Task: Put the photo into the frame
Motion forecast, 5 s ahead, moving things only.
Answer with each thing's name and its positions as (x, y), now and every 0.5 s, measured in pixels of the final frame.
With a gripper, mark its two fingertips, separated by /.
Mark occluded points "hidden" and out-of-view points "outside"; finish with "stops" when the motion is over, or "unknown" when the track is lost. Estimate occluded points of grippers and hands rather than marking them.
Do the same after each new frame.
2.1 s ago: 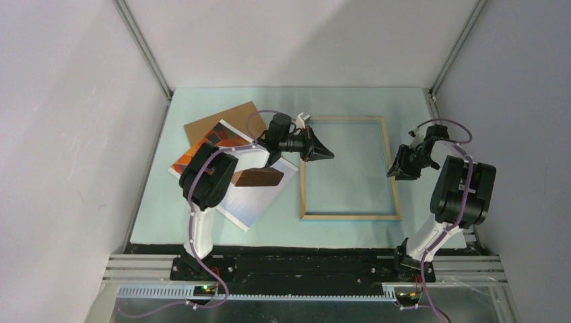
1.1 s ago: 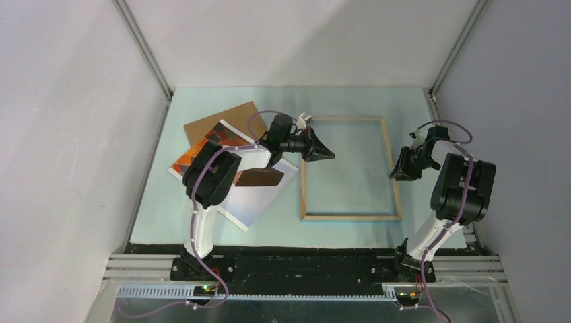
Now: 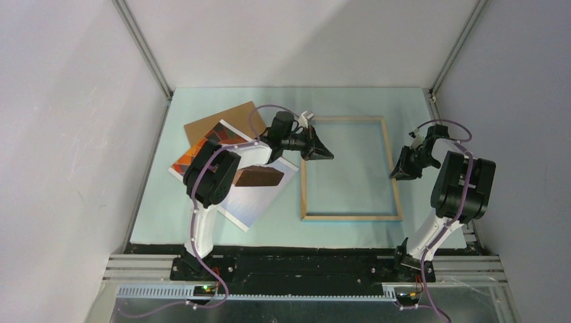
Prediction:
robot's left gripper: (334, 157)/(334, 157) (332, 159)/(332, 159) (330, 165)/(330, 165) (329, 166)/(329, 166) (329, 166)/(329, 166) (331, 169)/(332, 168) (331, 170)/(333, 168) (328, 172)/(335, 168) (325, 175)/(335, 169) stops

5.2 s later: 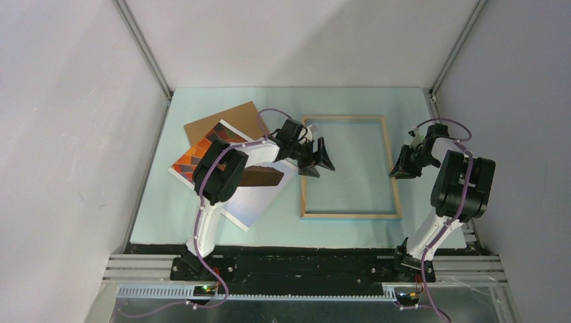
robot's left gripper: (320, 176)/(334, 170) (320, 176)/(335, 170) (320, 176)/(335, 170) (320, 176)/(335, 170) (320, 176)/(335, 170) (320, 176)/(335, 170) (318, 174)/(333, 169) (312, 170)/(328, 167) (305, 167)/(322, 165) (302, 164)/(320, 163) (297, 159)/(317, 161)
robot's right gripper: (390, 176)/(393, 177) (389, 174)/(394, 176) (382, 158)/(389, 160) (348, 152)/(355, 151) (336, 162)/(342, 160) (336, 164)/(342, 162) (337, 164)/(342, 163) (338, 164)/(343, 162) (338, 163)/(344, 162) (338, 163)/(344, 162) (340, 152)/(352, 149)

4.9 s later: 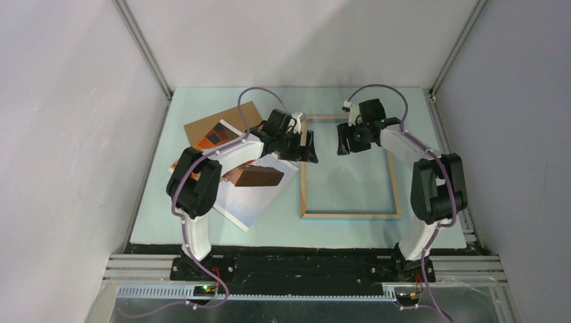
robot's left gripper: (298, 159)/(317, 161) (290, 147)/(310, 153) (271, 140)/(292, 152) (228, 147)/(251, 158) (191, 164)/(217, 167) (176, 188)/(199, 182) (181, 197)/(201, 187) (188, 191)/(205, 179) (194, 187)/(209, 174) stops
robot's right gripper: (339, 153)/(351, 150) (360, 147)/(374, 144) (383, 155)/(397, 154) (390, 164)/(402, 163) (389, 168)/(398, 168) (391, 165)/(395, 165) (379, 150)/(391, 150) (317, 139)/(326, 134) (276, 154)/(283, 148) (272, 161)/(280, 156) (268, 163)/(275, 160)

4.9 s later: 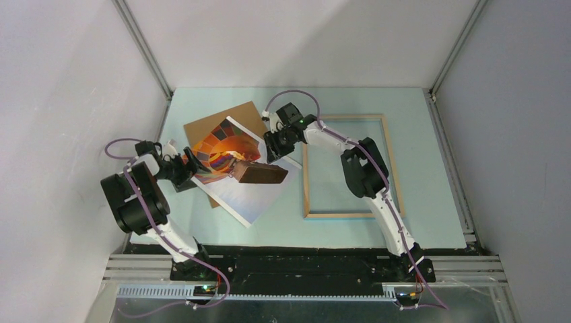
hot-air balloon photo: (239, 167) (239, 167) (239, 167) (239, 167) (239, 166) (239, 166) (238, 165) (233, 157) (227, 142) (226, 126) (234, 125)
robot's left gripper: (197, 185)/(211, 172) (196, 186)/(207, 171) (196, 186)/(206, 171) (197, 185)/(206, 171) (200, 180)/(207, 168) (207, 175)/(215, 166) (211, 168)/(211, 168) (206, 152)/(206, 152) (208, 135)/(208, 135) (215, 111)/(215, 111) (224, 115)/(224, 115)
robot's right gripper: (268, 163)/(275, 159) (264, 164)/(271, 162) (259, 167)/(266, 165) (253, 173)/(258, 172) (252, 173)/(258, 172) (252, 173)/(258, 172) (250, 172)/(259, 171) (261, 148)/(277, 142) (261, 149)/(276, 138) (245, 144)/(263, 127) (240, 155)/(257, 134)

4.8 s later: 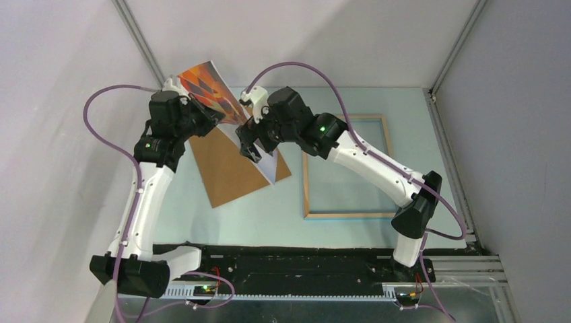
hot-air balloon photo: (234, 123) (235, 128) (239, 128) (240, 129) (247, 123) (281, 114) (335, 116) (347, 152) (353, 164) stops
robot's left gripper: (223, 114)/(223, 114) (227, 115)/(227, 115) (231, 116)/(231, 116) (231, 117)/(232, 116) (224, 121)/(240, 103) (220, 87)/(241, 84) (222, 87)/(244, 94) (227, 91)/(249, 97) (231, 96)/(252, 101) (235, 100)/(255, 105) (235, 102)/(255, 108)
robot's right gripper: (241, 152)/(259, 133) (240, 159)/(256, 139) (246, 153)/(254, 143) (251, 146)/(251, 146) (254, 139)/(254, 139) (303, 116)/(303, 116) (351, 127)/(351, 127) (369, 156)/(369, 156) (376, 170)/(376, 170) stops

